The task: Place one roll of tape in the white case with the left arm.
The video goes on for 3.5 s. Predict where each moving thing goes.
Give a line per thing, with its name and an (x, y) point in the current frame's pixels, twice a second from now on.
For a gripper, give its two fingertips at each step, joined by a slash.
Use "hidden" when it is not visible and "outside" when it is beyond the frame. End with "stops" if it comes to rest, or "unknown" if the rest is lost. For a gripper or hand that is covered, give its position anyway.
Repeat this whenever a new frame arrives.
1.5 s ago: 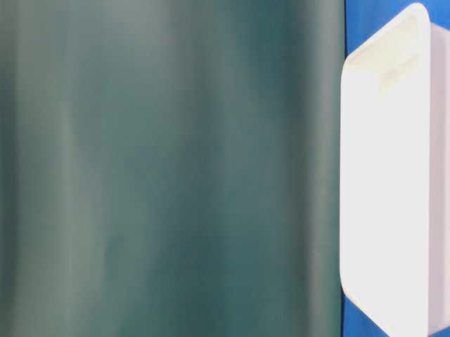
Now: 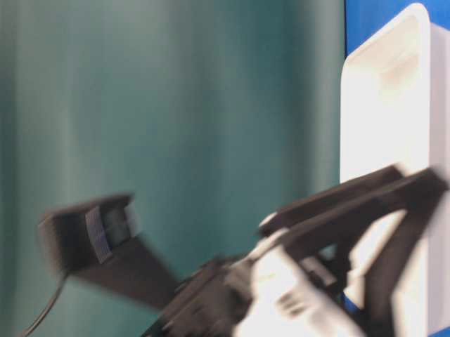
red tape roll: hidden hidden hidden (384, 182) (381, 189) (392, 191) (404, 190) (406, 190)
black robot gripper: (444, 181)/(399, 171) (435, 182)/(399, 174) (425, 183)/(399, 177) (416, 184)/(399, 180) (407, 186)/(395, 184) (418, 185)/(407, 184) (372, 193)/(364, 190) (283, 235)/(268, 228)

